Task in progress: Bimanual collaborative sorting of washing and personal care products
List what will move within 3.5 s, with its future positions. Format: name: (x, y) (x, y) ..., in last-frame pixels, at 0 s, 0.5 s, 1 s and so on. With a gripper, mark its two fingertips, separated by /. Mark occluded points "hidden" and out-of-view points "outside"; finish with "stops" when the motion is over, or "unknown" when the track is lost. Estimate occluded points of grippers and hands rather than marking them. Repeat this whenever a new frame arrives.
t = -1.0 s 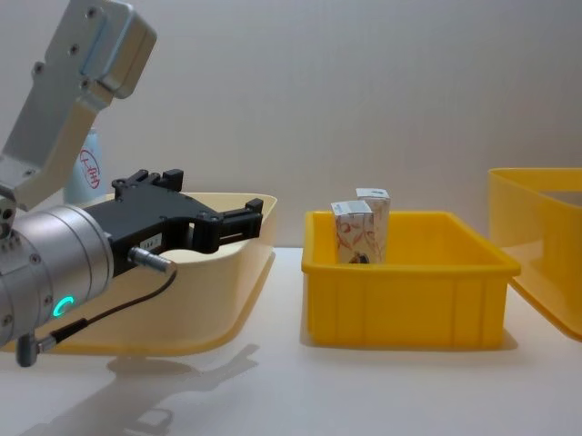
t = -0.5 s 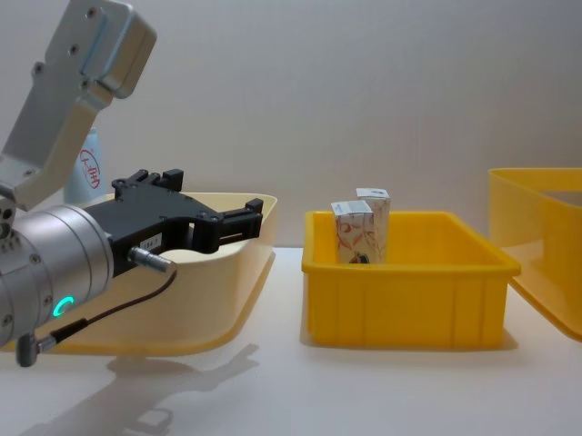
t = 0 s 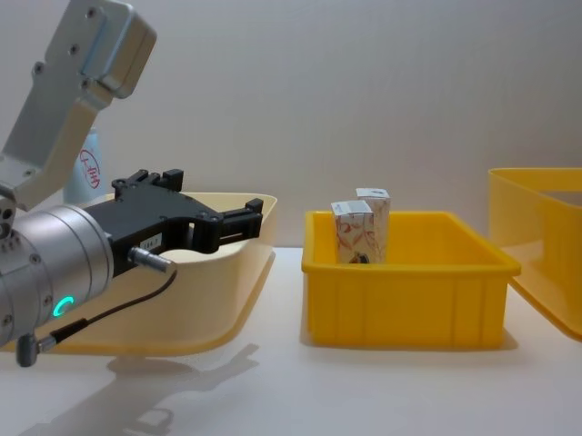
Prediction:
right black gripper: outside outside outside outside (551, 168)/(580, 154) (533, 182)/(580, 168) (515, 197)/(580, 182) (504, 205)/(580, 190)

